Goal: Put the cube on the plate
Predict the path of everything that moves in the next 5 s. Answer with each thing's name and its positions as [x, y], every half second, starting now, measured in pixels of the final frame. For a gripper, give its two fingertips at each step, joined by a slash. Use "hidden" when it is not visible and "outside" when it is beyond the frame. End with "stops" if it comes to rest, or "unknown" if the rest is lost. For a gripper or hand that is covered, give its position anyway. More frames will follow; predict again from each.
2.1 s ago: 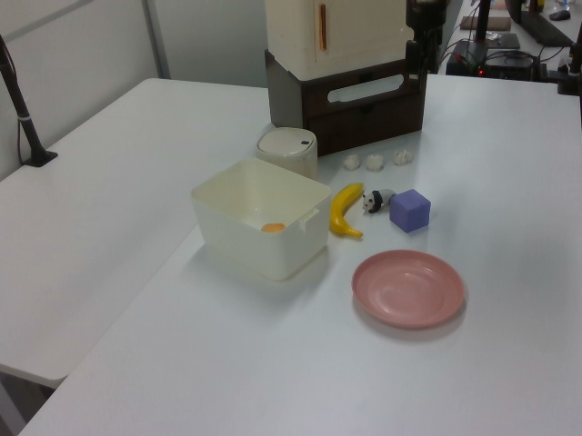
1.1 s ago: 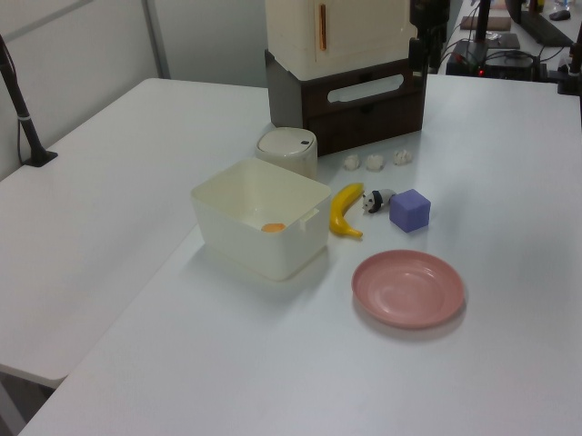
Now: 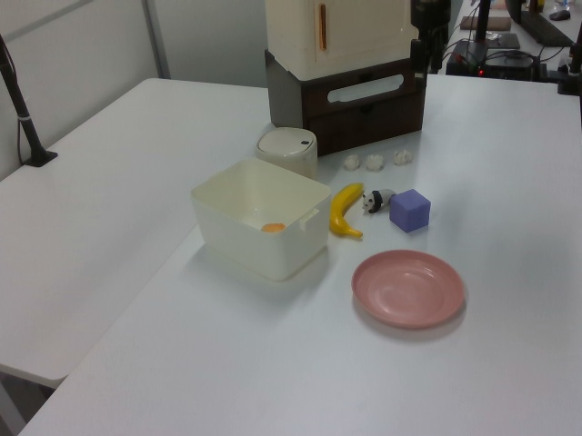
gripper: [437, 70]/[423, 88] [435, 74]/[420, 89] [435, 73]/[423, 88] [429, 85]/[418, 100] [424, 98]/[413, 114] [411, 119]/[401, 137] [418, 165]/[416, 188] [413, 188]/[419, 213] [413, 193]/[419, 216] stops

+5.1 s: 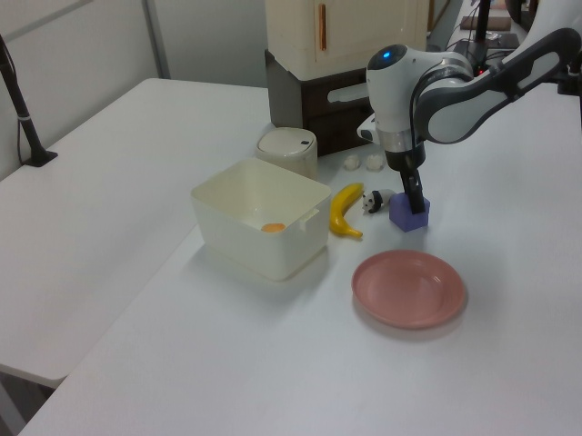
purple cube: [410, 211] [412, 215] [417, 218] [417, 218] [414, 220] [412, 223] [405, 217] [400, 211] [398, 211] [391, 214] [388, 216]
gripper: [414, 198]/[419, 214] [419, 202]/[423, 217] [420, 194]/[426, 218] [420, 194]/[427, 220] [422, 207]/[430, 232] [424, 214]/[430, 232] [427, 224]/[428, 226] [407, 181]/[413, 205] [403, 171]/[407, 198] [402, 195]/[387, 217] [407, 211]/[391, 233]

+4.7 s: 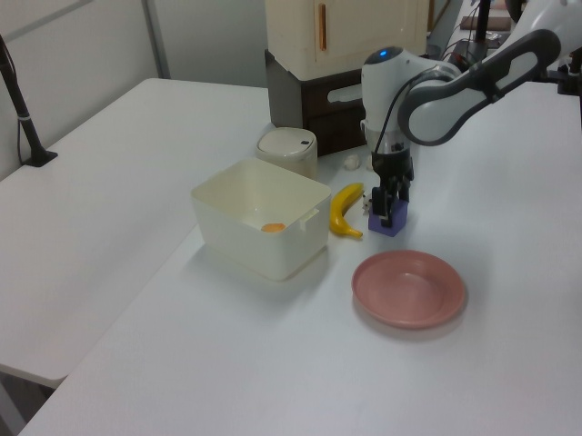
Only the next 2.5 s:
purple cube: [388, 216] [387, 215] [393, 224] [406, 261] [416, 280] [416, 280]
gripper: [405, 204]/[388, 226] [403, 217]/[392, 234] [407, 222]/[400, 236] [419, 256]/[410, 279] [418, 198]/[404, 226] [431, 109]/[420, 128]

